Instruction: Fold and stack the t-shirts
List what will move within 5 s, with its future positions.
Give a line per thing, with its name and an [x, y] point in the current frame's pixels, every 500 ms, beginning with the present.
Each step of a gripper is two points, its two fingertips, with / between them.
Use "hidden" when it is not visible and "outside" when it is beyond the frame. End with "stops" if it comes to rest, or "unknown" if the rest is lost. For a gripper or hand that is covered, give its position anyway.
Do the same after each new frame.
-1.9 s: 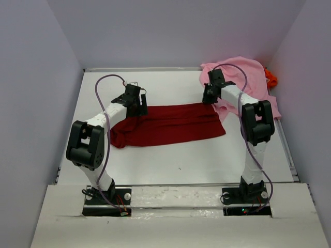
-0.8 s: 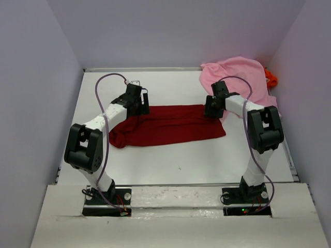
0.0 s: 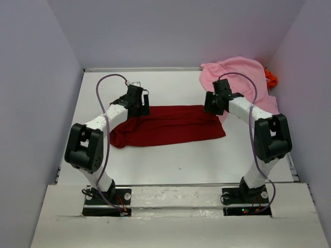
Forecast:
dark red t-shirt: [165, 125] [165, 125] [163, 124] [162, 122] [161, 121] [160, 122] [159, 122] [159, 122] [160, 121] [162, 117] [162, 115]
pink t-shirt: [239, 89] [239, 89] [239, 90] [238, 92] [236, 95] [235, 97] [235, 97] [235, 97] [236, 96] [238, 94] [242, 92]
robot's left gripper: [131, 114]/[146, 113] [129, 126]/[144, 124] [126, 128]/[141, 126] [127, 116]/[141, 114] [129, 108]/[143, 107] [126, 110]/[140, 109] [114, 90]/[132, 87] [115, 102]/[133, 100] stops
robot's right gripper: [204, 111]/[212, 113] [201, 113]/[209, 114] [200, 115]/[207, 117] [195, 124]/[202, 125] [185, 135]/[193, 135] [186, 131]/[195, 130] [187, 108]/[197, 108] [197, 114]/[207, 115] [197, 111]/[206, 114] [207, 100]/[215, 104] [222, 87]/[229, 91]

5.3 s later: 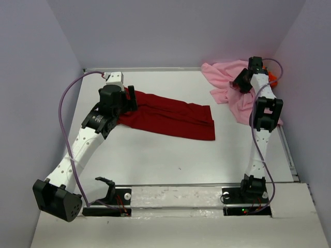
dark red t-shirt: [162, 115] [162, 115] [162, 115] [162, 115] [162, 115] [161, 113] [159, 115] [156, 117] [152, 120] stops
robot's left gripper: [116, 101]/[134, 100] [116, 103]/[134, 102] [118, 106]/[135, 105] [125, 109]/[141, 108] [126, 109]/[141, 108] [121, 113]/[135, 110] [121, 105]/[135, 102] [123, 99]/[136, 97] [131, 94]/[144, 94] [139, 92]/[152, 93] [124, 59]/[141, 57]
robot's right gripper: [234, 86]/[240, 91] [244, 87]/[250, 92] [216, 61]/[225, 65] [201, 109]/[210, 112] [198, 113]/[207, 115] [195, 114]/[204, 116] [189, 126]/[198, 127] [180, 149]/[189, 147] [159, 169]/[168, 165] [150, 174]/[159, 168] [149, 156]/[160, 149]

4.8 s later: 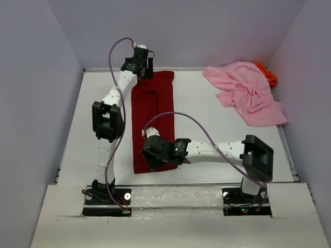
dark red t-shirt: [154, 121] [154, 121] [154, 121] [154, 121] [154, 121] [154, 121] [154, 121] [154, 121] [158, 120] [168, 116] [168, 116]
robot's left gripper: [133, 76]/[148, 76] [116, 93]/[134, 92] [122, 122]/[138, 122] [134, 115]/[149, 116] [134, 123]/[148, 123] [131, 120]/[144, 120] [127, 99]/[142, 98] [118, 102]/[134, 100] [117, 105]/[134, 103] [118, 105]/[134, 103] [124, 107]/[140, 105]
robot's right gripper: [149, 164]/[160, 157] [174, 136]/[186, 133] [175, 146]/[185, 142] [159, 129]/[169, 124] [163, 132]/[173, 128] [163, 129]/[173, 126] [156, 111]/[167, 107] [147, 114]/[156, 111] [149, 114]/[158, 112] [166, 109]/[175, 109] [171, 115]/[180, 114]

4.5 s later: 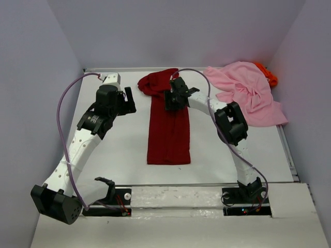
robot's left gripper: [118, 105]/[134, 103] [123, 107]/[139, 105] [136, 123]/[151, 122] [152, 153]/[166, 154] [149, 162]/[164, 162] [142, 164]/[157, 164] [142, 165]/[156, 165] [146, 159]/[161, 159] [146, 159]/[160, 158] [142, 163]/[156, 163] [148, 162]/[155, 162]
robot's right gripper: [166, 110]/[175, 109] [170, 114]/[179, 113] [184, 121]/[194, 120] [183, 149]/[193, 147] [186, 155]/[196, 153] [185, 154]/[195, 152] [184, 155]/[193, 153] [183, 156]/[192, 154] stops

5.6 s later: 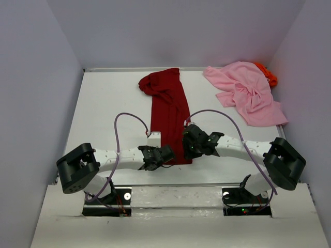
dark red t-shirt: [169, 116] [169, 116] [169, 116] [168, 116] [168, 115] [168, 111] [165, 104] [164, 103] [163, 102] stops
robot's left gripper: [152, 161]/[154, 161] [152, 161]/[154, 161] [151, 161]/[153, 161] [151, 162]/[151, 162] [152, 157]/[152, 157] [149, 147]/[149, 147] [139, 131]/[139, 131] [142, 126]/[142, 126] [144, 112]/[144, 112] [143, 105]/[143, 105] [141, 105]/[145, 105]
robot's right gripper: [184, 157]/[188, 156] [187, 161]/[193, 160] [186, 161]/[191, 160] [186, 159]/[186, 159] [188, 157]/[188, 157] [186, 148]/[186, 148] [184, 136]/[184, 136] [183, 131]/[183, 131] [182, 118]/[182, 118] [178, 112]/[178, 112] [179, 109]/[183, 109]

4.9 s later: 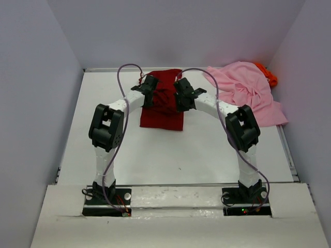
robot's left gripper: [143, 105]/[143, 105] [136, 100]/[146, 100] [141, 111]/[152, 111] [131, 107]/[144, 107] [131, 114]/[144, 114] [131, 114]/[144, 114] [136, 120]/[148, 122] [131, 113]/[143, 113] [129, 113]/[142, 113] [127, 112]/[139, 111] [126, 112]/[139, 112]
robot's right gripper: [180, 110]/[180, 110] [178, 108]/[188, 107] [178, 112]/[187, 111] [165, 119]/[175, 116] [162, 118]/[172, 115] [161, 112]/[171, 110] [164, 105]/[174, 102] [166, 101]/[176, 99] [160, 107]/[170, 104] [154, 118]/[164, 114] [152, 112]/[161, 108]

